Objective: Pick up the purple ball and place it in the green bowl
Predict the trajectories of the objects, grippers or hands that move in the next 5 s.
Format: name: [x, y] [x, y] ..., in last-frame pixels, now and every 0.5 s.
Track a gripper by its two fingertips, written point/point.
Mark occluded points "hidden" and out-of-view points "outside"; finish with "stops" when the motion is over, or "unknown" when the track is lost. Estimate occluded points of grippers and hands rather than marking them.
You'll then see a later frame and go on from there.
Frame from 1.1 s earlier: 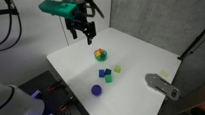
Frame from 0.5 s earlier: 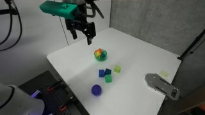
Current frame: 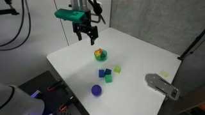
purple ball: [96, 90] [96, 90] [96, 90] [96, 90] [96, 90] [96, 90] [96, 90] [96, 91] [96, 91] [97, 86] [99, 77]
gripper: [92, 45]/[81, 41] [97, 53]/[87, 49] [102, 64]/[93, 58] [104, 71]/[95, 64] [103, 72]/[95, 65] [103, 81]/[95, 74] [101, 91]/[94, 83] [99, 95]/[92, 88] [98, 95]/[92, 89] [98, 91]/[93, 86] [101, 79]/[95, 75]

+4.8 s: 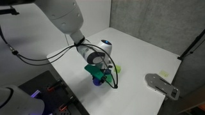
purple ball: [98, 81] [100, 71] [102, 62] [104, 55] [105, 53] [105, 52] [103, 50] [103, 50] stops
yellow star toy: hidden hidden hidden [98, 54] [98, 54] [99, 55] [102, 56] stops
gripper: [99, 85]/[94, 80] [101, 72]/[95, 69] [103, 62]/[97, 59] [106, 57]/[101, 55] [108, 54]/[103, 52] [108, 53]/[103, 51] [106, 51]/[101, 50] [105, 51]/[100, 50] [105, 53]/[98, 51] [105, 52]/[97, 51] [105, 52]/[97, 49]

